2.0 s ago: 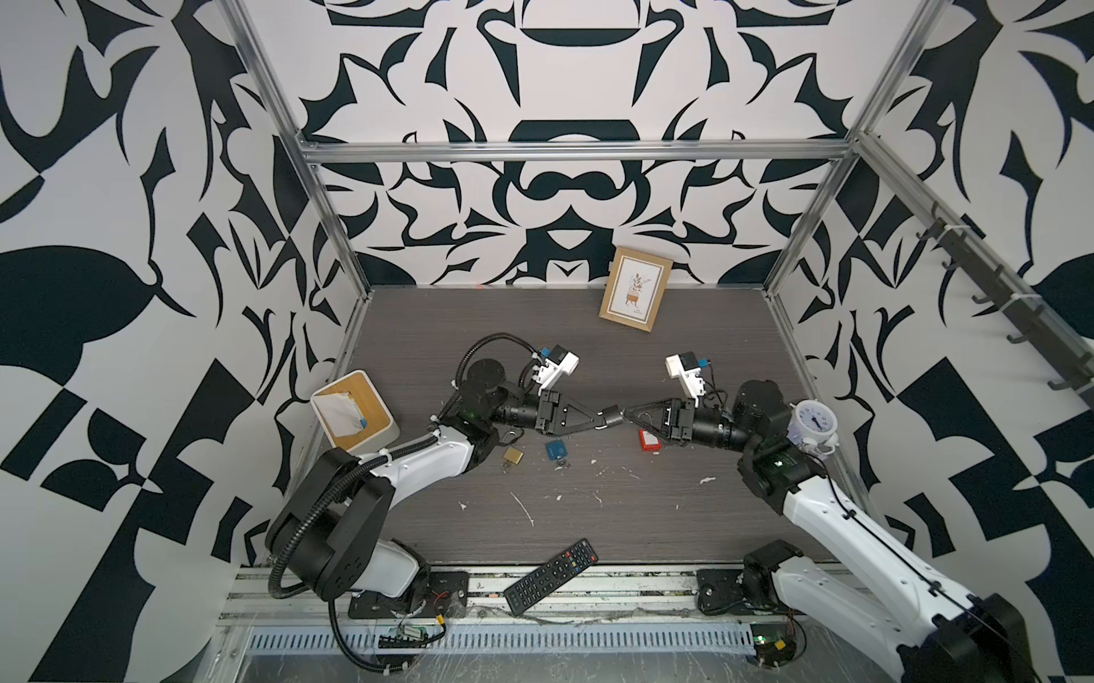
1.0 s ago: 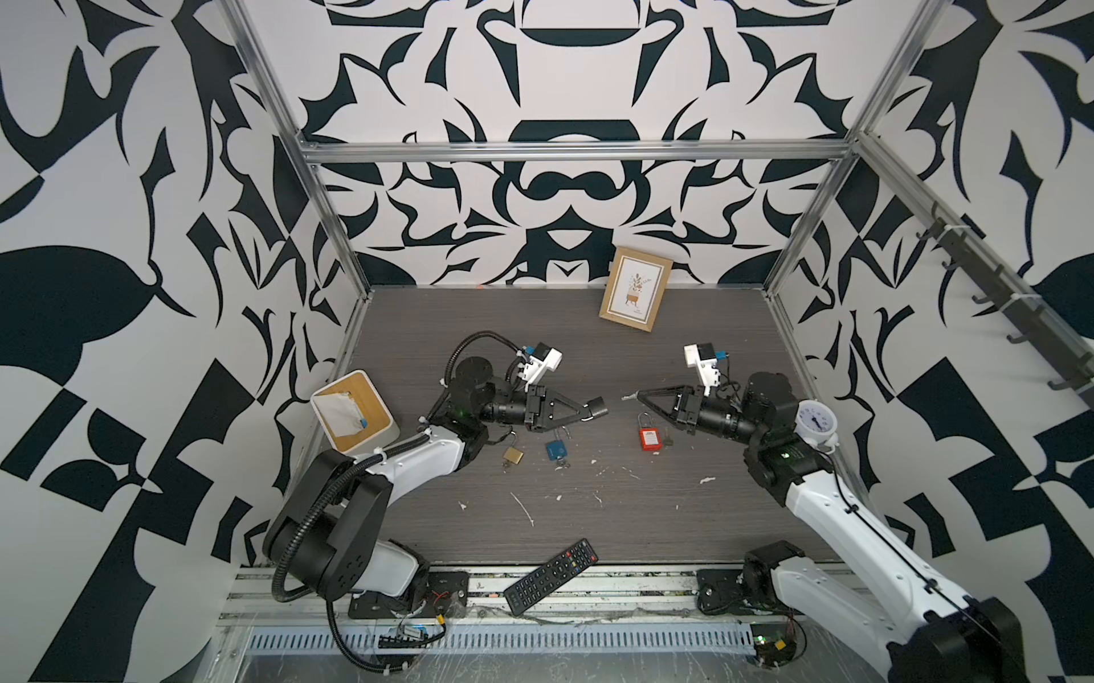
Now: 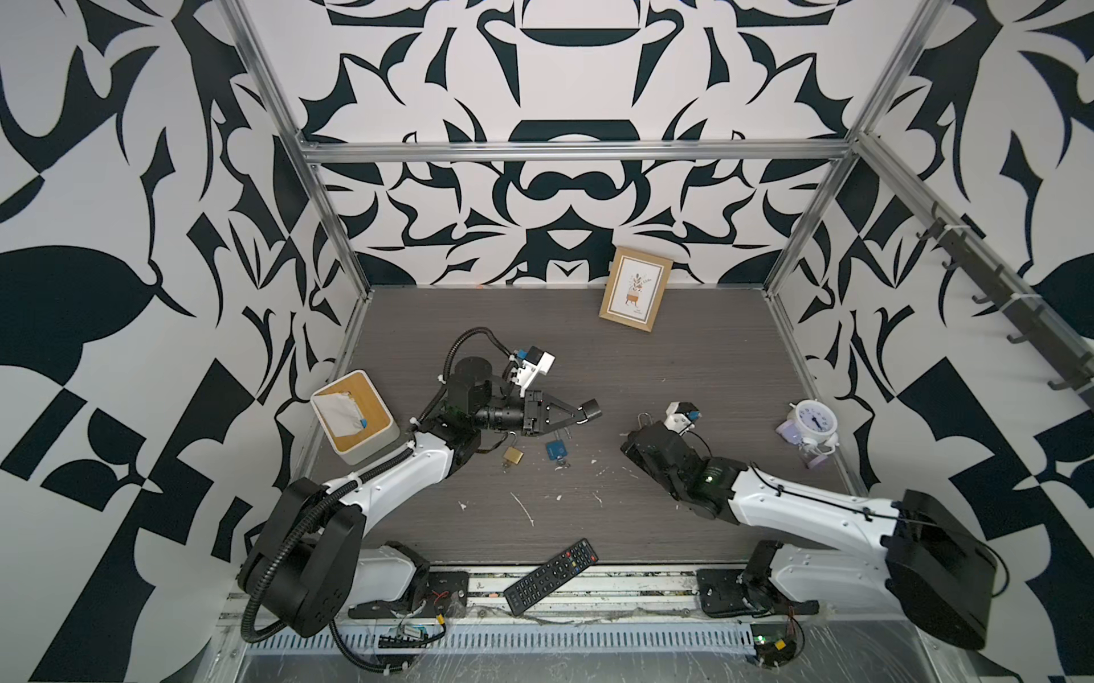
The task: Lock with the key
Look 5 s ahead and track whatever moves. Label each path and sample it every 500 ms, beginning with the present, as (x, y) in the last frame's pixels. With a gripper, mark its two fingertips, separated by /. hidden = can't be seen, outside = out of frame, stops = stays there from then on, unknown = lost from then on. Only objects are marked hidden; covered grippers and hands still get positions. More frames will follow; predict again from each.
black padlock: (586, 412) (583, 415) (582, 419) (581, 420) (582, 423) (588, 440) (593, 450) (595, 445) stops
robot's left gripper: (581, 417)/(582, 416) (578, 421)/(579, 421) (577, 425)/(578, 425) (577, 426)/(578, 426) (576, 428)/(577, 428) (580, 443)/(580, 443) (585, 453)/(586, 453) (588, 446)/(588, 446) (593, 443)/(593, 443) (595, 445)/(595, 445) (585, 425)/(594, 417)
robot's right gripper: (632, 435)/(632, 435) (631, 430)/(631, 430) (631, 435)/(631, 435) (628, 438)/(633, 443) (623, 433)/(632, 441) (613, 416)/(623, 421) (606, 429)/(612, 432) (606, 432)/(608, 434) stops

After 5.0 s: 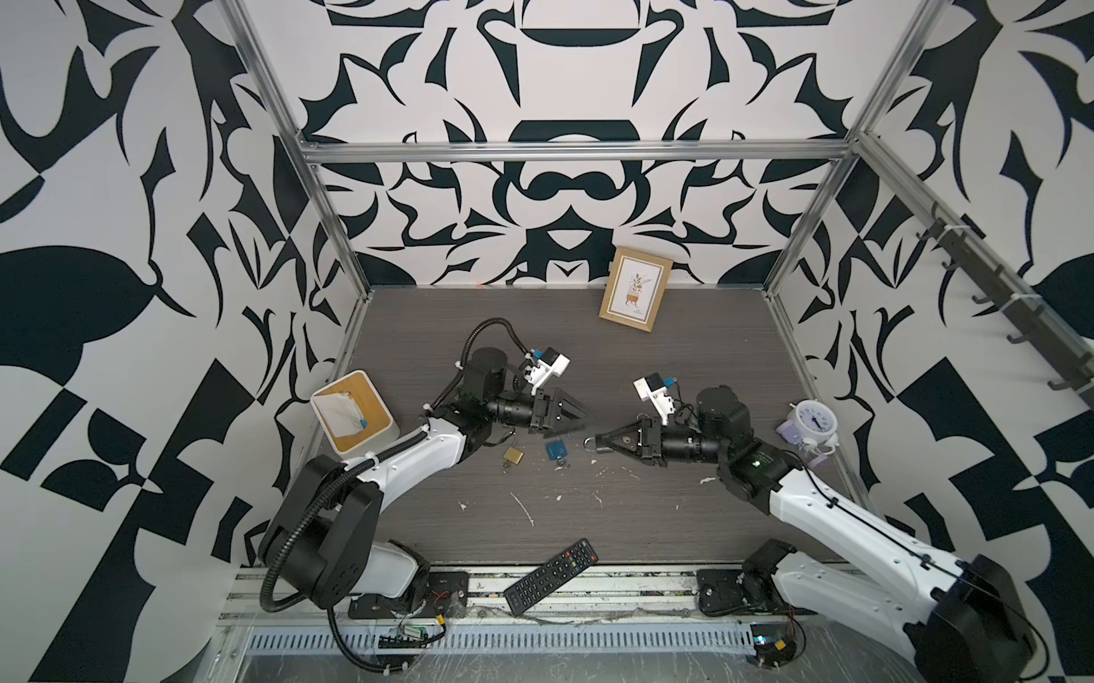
robot's left gripper: (585, 425)/(594, 417) (509, 397)/(538, 387) (505, 409)/(535, 397) (506, 418)/(536, 406) (505, 420)/(535, 409) (503, 426)/(532, 416) (504, 434)/(533, 424) (507, 442)/(536, 431) (504, 440)/(533, 431) (494, 437)/(524, 430) (491, 440)/(521, 431)
robot's right gripper: (603, 439)/(604, 440) (615, 439)/(618, 441) (609, 429)/(612, 432) (607, 428)/(609, 431) (616, 435)/(618, 439) (612, 436)/(614, 440) (609, 434)/(612, 440) (614, 432)/(621, 446) (628, 427)/(644, 437) (588, 429)/(632, 423) (580, 436)/(606, 433)

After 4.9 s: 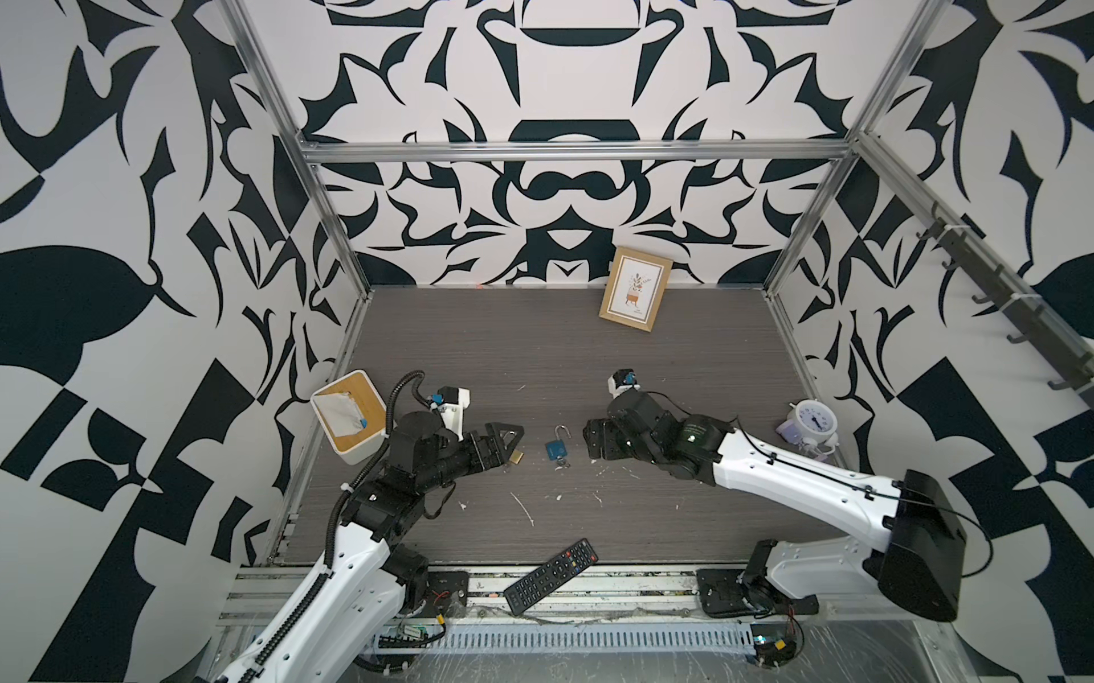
robot's left gripper: (493, 440)/(523, 431) (485, 443)/(517, 434) (478, 447)/(511, 439) (478, 449)/(511, 440) (477, 456)/(510, 443) (479, 454)/(511, 442) (479, 456)/(511, 444) stops
robot's right gripper: (586, 433)/(624, 429) (548, 458)/(580, 449) (539, 455)/(565, 444) (548, 456)/(572, 445) (556, 447)/(579, 439) (548, 457)/(570, 449) (546, 455)/(567, 448) (545, 453)/(564, 447) (549, 456)/(565, 450) stops

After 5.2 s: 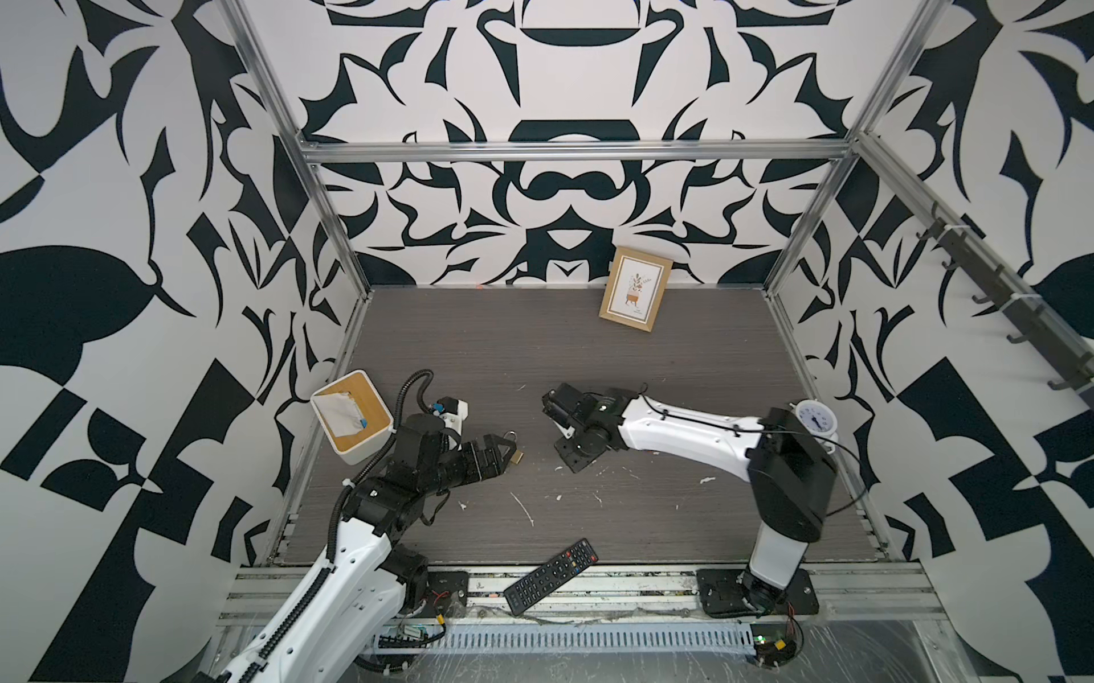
blue padlock: hidden (569, 466) (561, 463) (561, 435) (564, 427) (562, 425) (562, 423) (568, 420) (562, 422) hidden hidden
robot's left gripper: (480, 456)/(515, 447) (502, 436)/(533, 425) (521, 412)/(547, 404) (537, 413)/(557, 404) (549, 417)/(563, 408) (554, 413)/(563, 404) (561, 410)/(563, 399) (561, 419)/(565, 408) (556, 424)/(563, 416) (554, 428)/(560, 423) (555, 427)/(558, 424)
robot's right gripper: (569, 458)/(581, 448) (568, 477)/(576, 465) (557, 476)/(564, 463) (560, 446)/(567, 436) (562, 437)/(570, 426) (557, 434)/(566, 424) (560, 432)/(570, 423) (567, 429)/(577, 419) (560, 433)/(570, 421) stops

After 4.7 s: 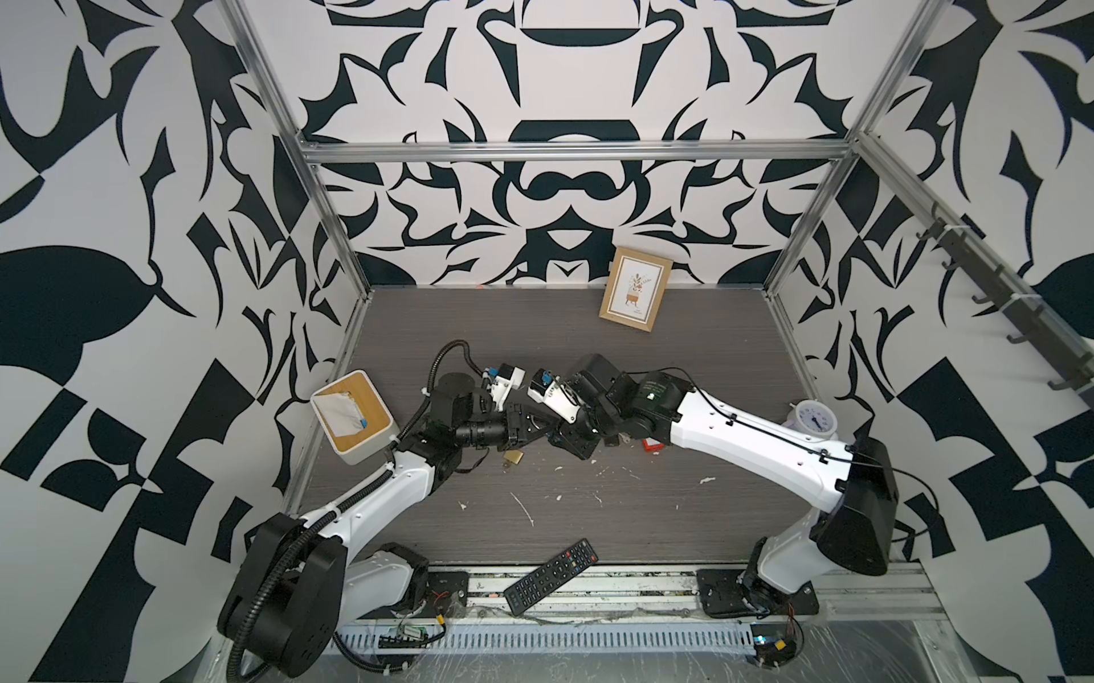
blue padlock: hidden hidden hidden (547, 403) (544, 388) (543, 382) (544, 378) (543, 375) (543, 371) (548, 369) (561, 368)
robot's left gripper: (555, 427)/(559, 423) (554, 425)/(557, 423) (550, 417)/(553, 415) (547, 398)/(550, 395) (543, 387)/(546, 385) (544, 384)/(546, 381) (545, 377)/(546, 375) (546, 376)/(546, 373) (546, 373)/(546, 370) (547, 372)/(547, 369) (523, 389)/(540, 384)
robot's right gripper: (552, 440)/(561, 427) (552, 434)/(561, 421) (543, 429)/(563, 404) (591, 374)/(620, 365) (604, 367)/(621, 371) (590, 364)/(594, 374) (565, 373)/(567, 381) (552, 377)/(552, 381) (549, 372)/(549, 375) (548, 369)/(549, 371) (580, 357)/(581, 359)

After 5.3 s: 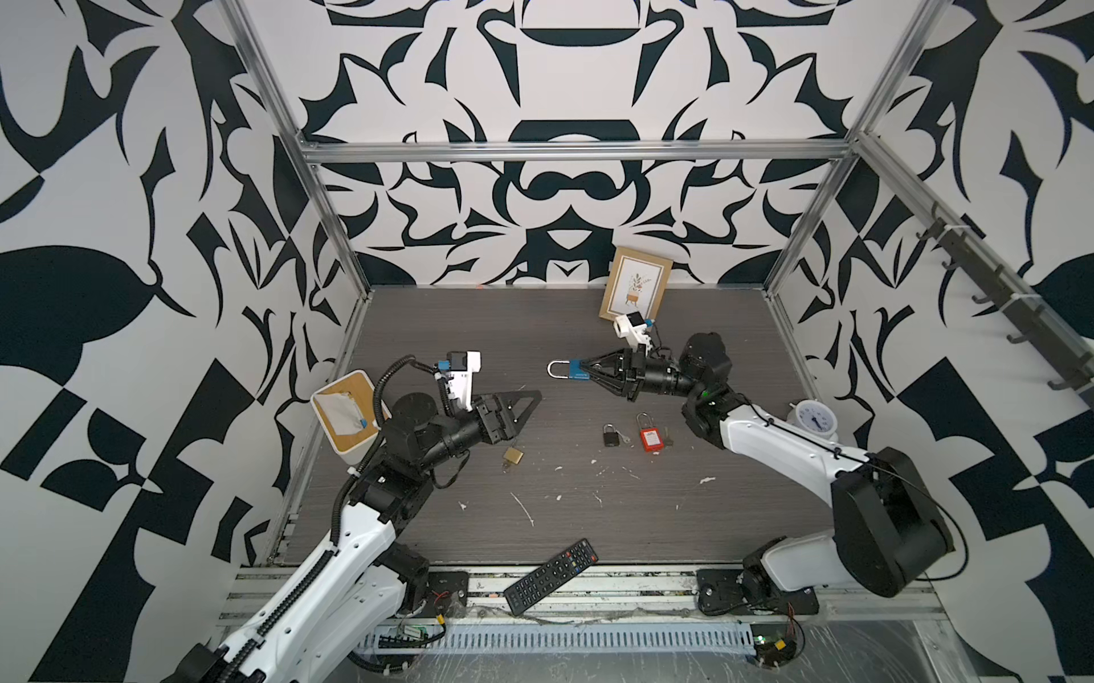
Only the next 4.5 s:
blue padlock: (571, 369) (571, 377) (572, 383) (574, 388) (574, 391) stops
robot's left gripper: (519, 395)/(540, 395) (540, 397)/(550, 402) (546, 395)/(554, 397) (558, 391)/(564, 391) (561, 392)/(565, 392) stops
robot's right gripper: (580, 366)/(580, 369) (579, 374)/(577, 377) (581, 379)/(580, 382) (582, 386)/(581, 389) stops

